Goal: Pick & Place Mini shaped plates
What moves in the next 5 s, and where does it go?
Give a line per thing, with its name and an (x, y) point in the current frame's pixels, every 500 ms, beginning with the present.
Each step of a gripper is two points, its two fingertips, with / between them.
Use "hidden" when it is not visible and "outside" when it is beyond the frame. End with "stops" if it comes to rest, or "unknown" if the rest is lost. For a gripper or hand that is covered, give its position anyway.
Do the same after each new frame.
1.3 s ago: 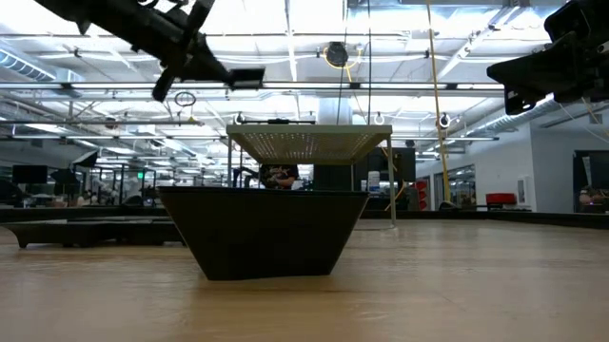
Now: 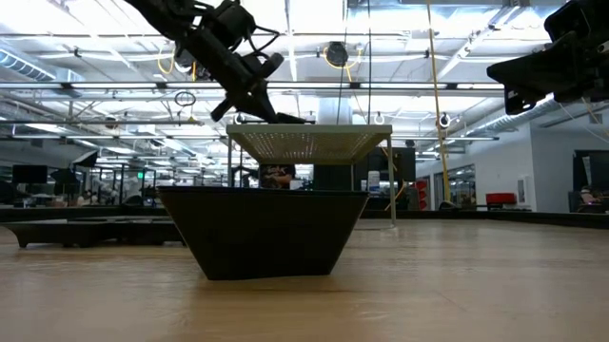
small black plate: (122, 226) (122, 226) (122, 226) (122, 226) (122, 226) (122, 226) (122, 226) (122, 226) (122, 224) (125, 201) (171, 104)
robot's left gripper: (278, 120)/(278, 120) (278, 121)/(279, 120) (275, 123)/(279, 120) (229, 122)/(233, 120) (158, 107)/(175, 99) (114, 190)/(137, 180) (102, 222)/(124, 214) (100, 233)/(118, 229) (110, 231)/(111, 231) (120, 200)/(121, 200) (150, 127)/(151, 127)

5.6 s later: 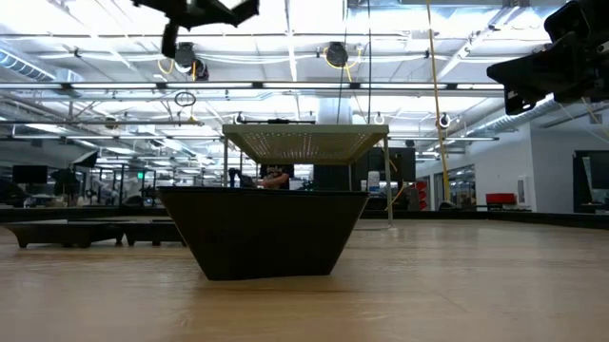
small black plate: (243, 10) (285, 64) (289, 119) hidden hidden hidden hidden hidden hidden hidden hidden
robot's left gripper: (236, 18)/(236, 17) (279, 65)/(280, 65) (285, 120)/(285, 119) (279, 126)/(279, 126) (278, 127)/(282, 124) (276, 105)/(280, 100) (191, 75)/(197, 68) (68, 110)/(81, 107) (19, 218)/(59, 210) (23, 233)/(63, 226) (37, 231)/(55, 227)

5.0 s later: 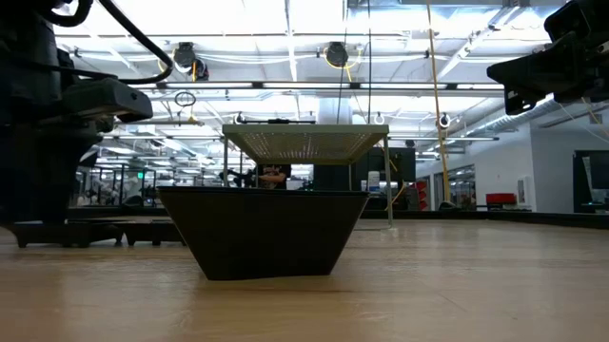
small black plate: (63, 233) (58, 231) (72, 193) (137, 120) (206, 91) (265, 74) (282, 103) (281, 125) hidden hidden hidden
robot's left gripper: (37, 231)/(55, 227) (48, 228)/(49, 228) (64, 175)/(65, 174) (137, 93)/(137, 93) (234, 34)/(234, 33) (248, 70)/(248, 70) (274, 106)/(274, 106) (274, 124)/(275, 123) (272, 126)/(277, 121) (285, 68)/(287, 57) (181, 81)/(188, 66)

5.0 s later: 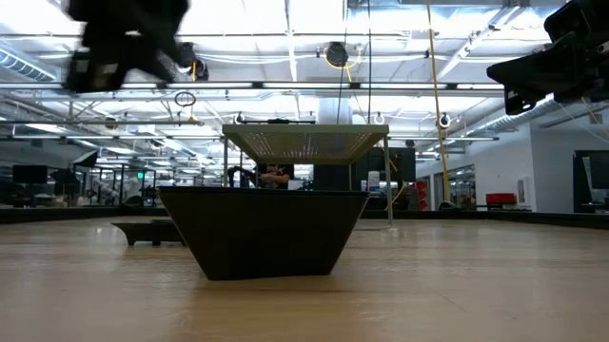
small black plate: (160, 232) (160, 232) (152, 233) (152, 227) (191, 124) (246, 78) (272, 88) (279, 104) (286, 120) hidden hidden
robot's left gripper: (181, 81)/(188, 66) (128, 198)/(140, 192) (137, 236)/(151, 231) (131, 235)/(138, 233) (156, 135)/(157, 135) (252, 65)/(252, 65) (262, 108)/(262, 108) (280, 117)/(280, 117) (278, 123)/(278, 123) (276, 125)/(280, 121) (275, 73)/(277, 68)

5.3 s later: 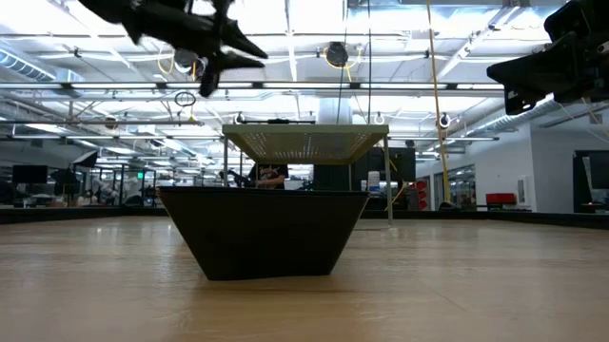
black square bowl: hidden hidden hidden hidden hidden hidden (207, 191) (245, 48) (262, 69) (280, 91) (298, 113)
robot's left gripper: (266, 63)/(268, 56) (225, 38)/(227, 29) (178, 175)/(184, 173) (191, 192)/(203, 189) (180, 214)/(196, 211) (179, 221)/(188, 219) (172, 196)/(173, 196) (224, 68)/(224, 67) (263, 86)/(263, 85) (270, 123)/(270, 123) (276, 111)/(283, 104)

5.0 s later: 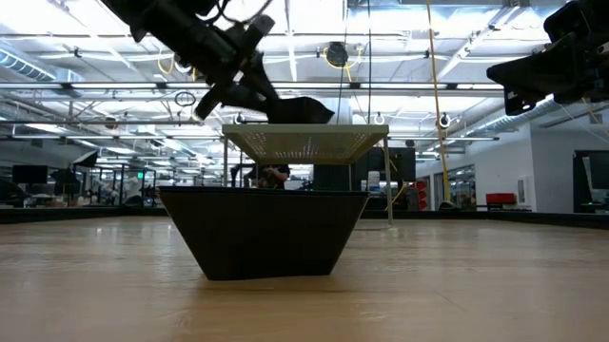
black square bowl: hidden hidden hidden hidden hidden hidden hidden hidden (304, 56) (309, 49) (306, 70)
robot's left gripper: (276, 111)/(283, 104) (283, 47)/(286, 34) (305, 51)/(307, 31) (242, 170)/(248, 164) (226, 197)/(234, 195) (245, 209)/(254, 206) (253, 212)/(262, 209) (252, 214)/(255, 212) (265, 146)/(265, 145) (292, 9)/(293, 8) (286, 77)/(286, 77)

